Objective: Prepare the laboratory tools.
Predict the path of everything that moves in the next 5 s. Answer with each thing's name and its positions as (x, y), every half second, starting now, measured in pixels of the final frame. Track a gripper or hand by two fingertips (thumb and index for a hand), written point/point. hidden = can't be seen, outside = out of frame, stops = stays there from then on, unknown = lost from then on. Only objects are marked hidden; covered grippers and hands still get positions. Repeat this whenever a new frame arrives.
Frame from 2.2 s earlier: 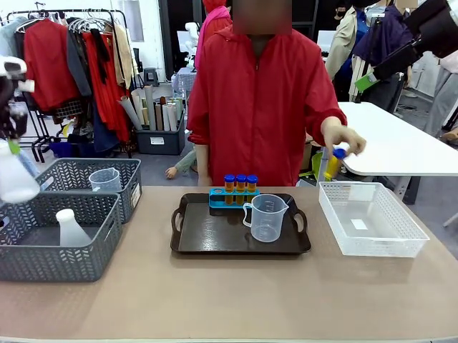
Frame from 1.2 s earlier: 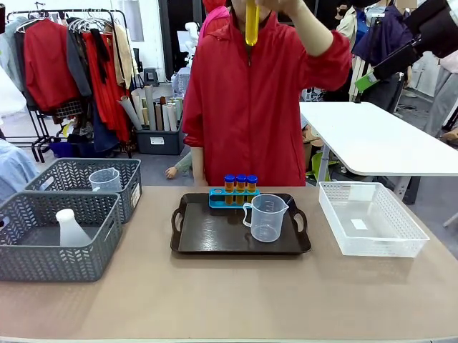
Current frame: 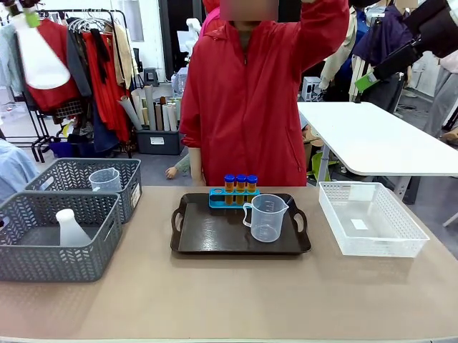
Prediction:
white plastic conical flask: (41, 56) (99, 57) (137, 67) (146, 73) (139, 76) (133, 79) (132, 81) (133, 81) (139, 84) (192, 109) (216, 138)
blue-capped test tube of yellow liquid: hidden hidden (225, 35) (223, 67) (220, 121) (217, 175) (218, 190) stops
human hand on the right: outside outside (226, 16)/(222, 10) (224, 50)/(220, 46) (220, 105)/(217, 105) (217, 161)/(215, 164) (218, 177)/(215, 181) (253, 166)/(263, 170) (270, 170)/(276, 177) (288, 184)/(295, 187) outside
human hand on the left: (205, 189)/(200, 197) (205, 189)/(200, 196) (206, 189)/(201, 196) (206, 189)/(201, 196) (206, 189)/(201, 196) (206, 189)/(201, 196) (201, 190)/(196, 197) (194, 192)/(189, 200) (192, 193)/(188, 200) (200, 184)/(195, 188) outside
robot's left gripper: (33, 25)/(19, 22) (95, 29)/(83, 26) (134, 39)/(123, 38) (153, 50)/(143, 49) (145, 50)/(134, 49) (130, 53)/(120, 52) (129, 54)/(119, 53) (129, 55)/(119, 53) (136, 58)/(126, 57) (192, 84)/(184, 82) (219, 116)/(212, 112)

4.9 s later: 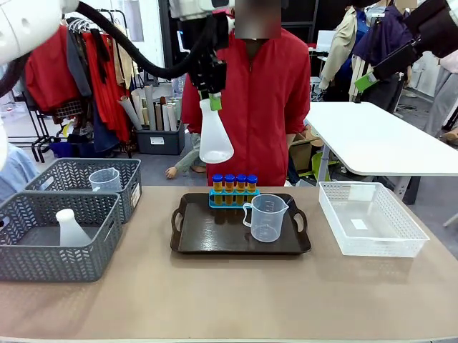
white plastic conical flask: (215, 134) (221, 147) (220, 153) (217, 175) (215, 191) (213, 207) (212, 215) (213, 218) stops
robot's left gripper: (216, 110)/(209, 107) (225, 127)/(218, 122) (224, 129)/(217, 123) (225, 163)/(219, 156) (219, 183)/(212, 176) (218, 196)/(211, 189) (217, 200)/(210, 193) (218, 204)/(212, 197) (220, 204)/(209, 193) (219, 198)/(204, 184) (219, 192)/(202, 179)

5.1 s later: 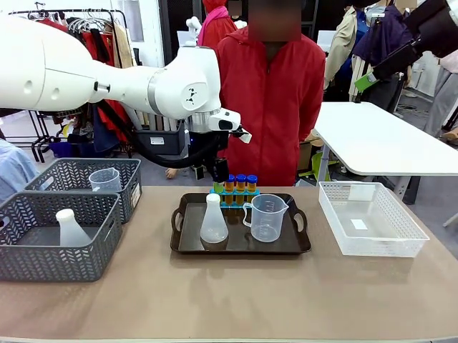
robot's left gripper: (219, 193)/(202, 180) (219, 193)/(203, 180) (220, 185)/(203, 175) (206, 146)/(189, 141) (182, 106)/(168, 102) (162, 85)/(151, 81) stops

